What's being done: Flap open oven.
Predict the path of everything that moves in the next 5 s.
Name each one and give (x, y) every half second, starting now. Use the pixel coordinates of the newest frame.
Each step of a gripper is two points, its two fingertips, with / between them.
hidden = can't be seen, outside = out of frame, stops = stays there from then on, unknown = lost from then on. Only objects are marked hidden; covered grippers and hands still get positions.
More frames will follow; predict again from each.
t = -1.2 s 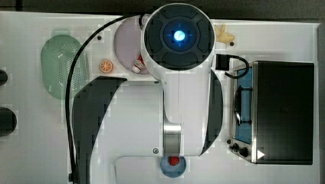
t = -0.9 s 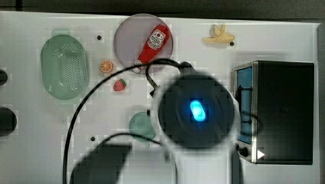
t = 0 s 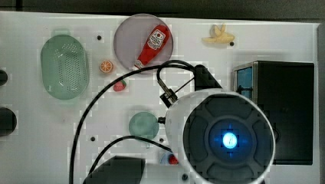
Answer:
blue oven door with black handle: (244, 105) (244, 105) (244, 105) (244, 105) (244, 105) (244, 105) (244, 105) (244, 105) (233, 105) (224, 104) (216, 104)
gripper: (187, 124)/(178, 112) (196, 124)/(188, 115) (220, 116)/(211, 110) (251, 114)/(242, 111) (258, 116)/(250, 114) (256, 112)/(248, 111) (252, 112)/(244, 111) (246, 109)/(238, 109) (229, 103)/(221, 103) (209, 102)/(202, 103) (199, 105)/(194, 106)

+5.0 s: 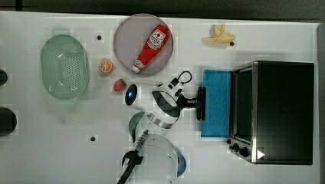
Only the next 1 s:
gripper: (199, 105)/(193, 106) (197, 105)/(192, 105) (192, 98)/(185, 96)

